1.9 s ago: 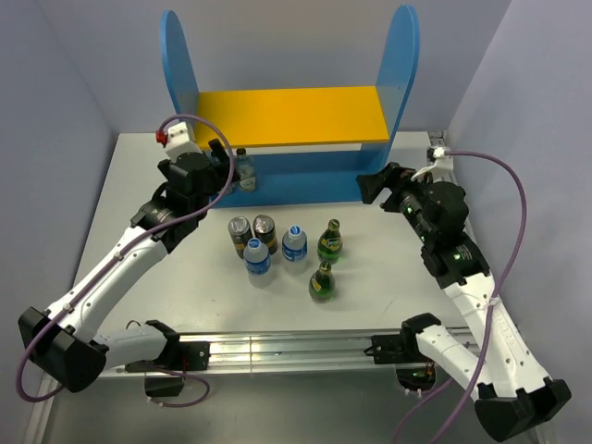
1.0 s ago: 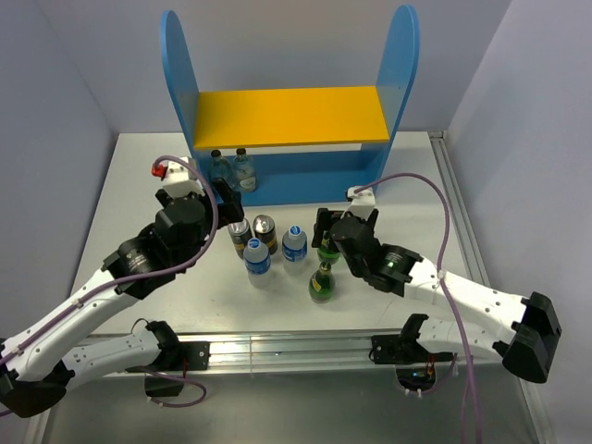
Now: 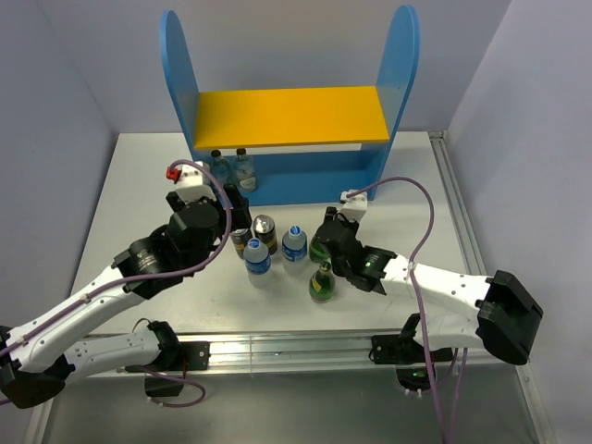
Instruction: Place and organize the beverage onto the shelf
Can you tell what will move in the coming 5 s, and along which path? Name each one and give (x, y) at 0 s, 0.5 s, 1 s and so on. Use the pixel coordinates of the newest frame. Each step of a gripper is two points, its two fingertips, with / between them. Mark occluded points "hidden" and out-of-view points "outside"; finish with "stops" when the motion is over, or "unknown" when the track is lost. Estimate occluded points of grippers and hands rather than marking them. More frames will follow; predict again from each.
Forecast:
green glass bottle: (323, 242) (340, 196) (363, 108) (366, 97) hidden (374, 92) stops
green glass bottle: (322, 283) (322, 283) (322, 283) (322, 283) (322, 283) (322, 283) (322, 283) hidden hidden (319, 266) (325, 205)
robot's right gripper: (327, 219)/(337, 220) (345, 176)/(357, 177) (376, 69)/(391, 73) (364, 66)/(377, 67) (374, 60)/(392, 64) (365, 72)/(402, 82) (333, 173)/(372, 174) (307, 256)/(342, 252) (321, 264)/(336, 264) (322, 256)/(334, 255) (348, 133)/(362, 134)

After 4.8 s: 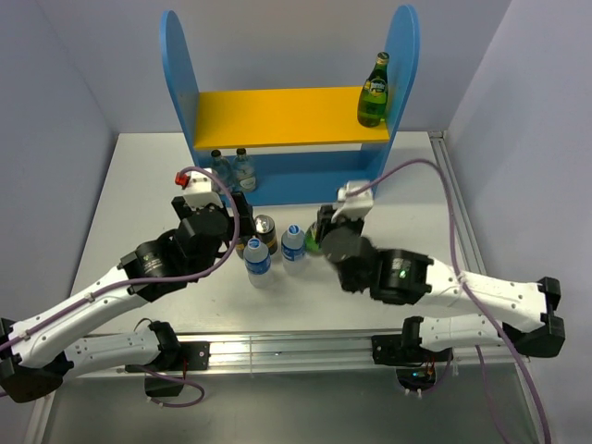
green glass bottle: (319, 234) (331, 171) (343, 109) (343, 94) stops
robot's right gripper: (321, 210)/(334, 209) (350, 66)/(365, 69) (342, 67)/(355, 67) (342, 65)/(358, 66) (333, 73)/(371, 78) (305, 176)/(342, 173) (282, 239)/(314, 234) (285, 245)/(310, 244) (294, 239)/(310, 239) (344, 197)/(361, 199) (353, 178)/(369, 182)

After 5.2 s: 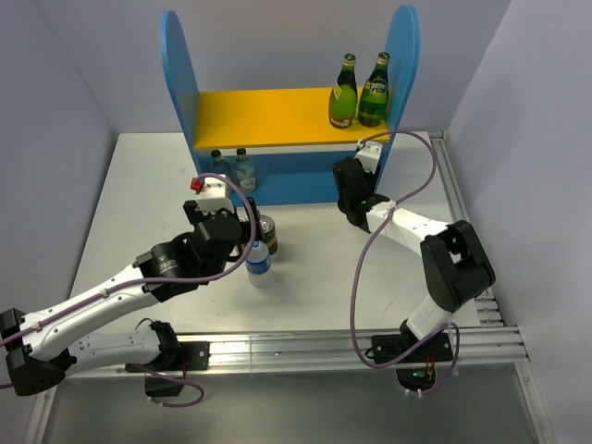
blue-label plastic bottle: (258, 262) (258, 262) (258, 262) (258, 262) (258, 262) (258, 262) (258, 262) (259, 261) (263, 260) (319, 231) hidden
robot's right gripper: (352, 176)/(367, 180) (351, 170)/(366, 174) (348, 160)/(363, 165) (347, 155)/(361, 161) (343, 154)/(371, 166) (324, 179)/(355, 190) (254, 262)/(287, 253) (237, 265)/(269, 256) (252, 257)/(269, 253) (312, 229)/(330, 229) (327, 197)/(344, 198)

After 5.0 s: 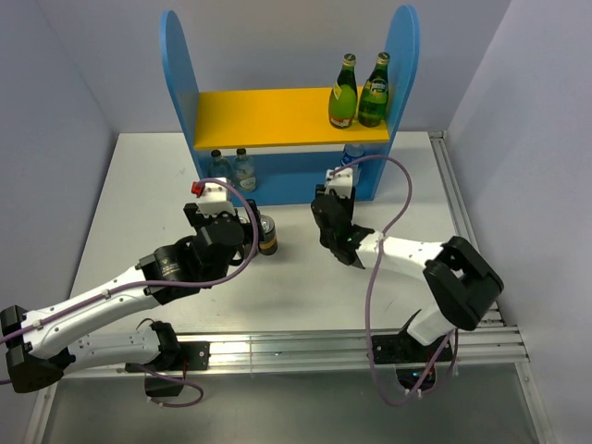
robot's left gripper: (220, 214)/(258, 212) (222, 214)/(259, 212) (223, 215)/(260, 213) (225, 215)/(262, 214) (224, 217)/(262, 215) (216, 260)/(249, 258) (231, 253)/(263, 250) (226, 243)/(257, 238) (231, 235)/(253, 231) (228, 244)/(248, 240) (223, 175)/(247, 171)
robot's right gripper: (326, 195)/(343, 196) (321, 167)/(338, 169) (326, 167)/(342, 170) (319, 159)/(347, 167) (314, 175)/(345, 183) (312, 234)/(344, 238) (339, 246)/(370, 252) (343, 250)/(374, 254) stops

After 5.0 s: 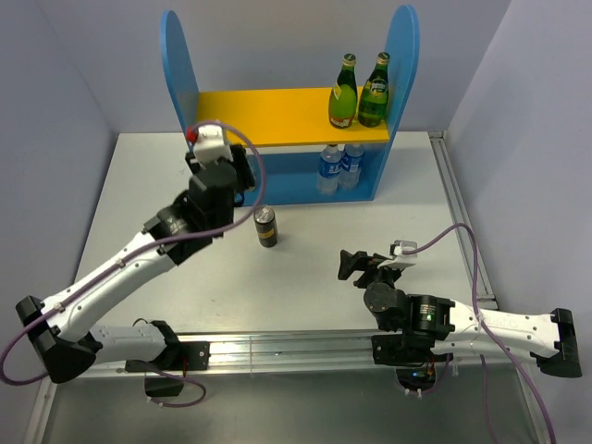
black and yellow can: (266, 227) (266, 227) (266, 227) (266, 227) (266, 227) (266, 227) hidden hidden (249, 91) hidden (244, 97)
robot's left gripper: (218, 162)/(243, 158) (206, 107)/(228, 104) (202, 100)/(229, 97) (199, 117)/(235, 113) (227, 217)/(261, 216) (246, 244)/(277, 245) (256, 223)/(285, 223) (258, 209)/(278, 210) (244, 93)/(268, 90) (236, 89)/(257, 87) (237, 93)/(258, 92)

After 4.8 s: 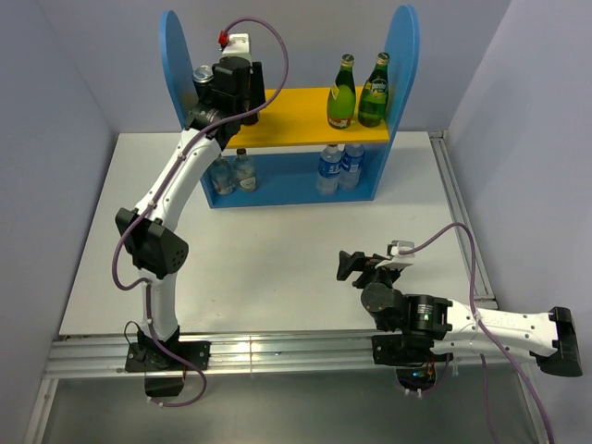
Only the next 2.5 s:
robot's left gripper: (237, 92)/(258, 91) (233, 95)/(262, 95) (234, 130)/(269, 131) (187, 191)/(225, 189) (175, 191)/(214, 189) (168, 189)/(207, 188)
robot's right gripper: (341, 252)/(373, 255) (341, 252)/(372, 255) (341, 252)/(372, 255) (340, 196)/(377, 197) (382, 193)/(420, 191) (381, 197)/(419, 195)

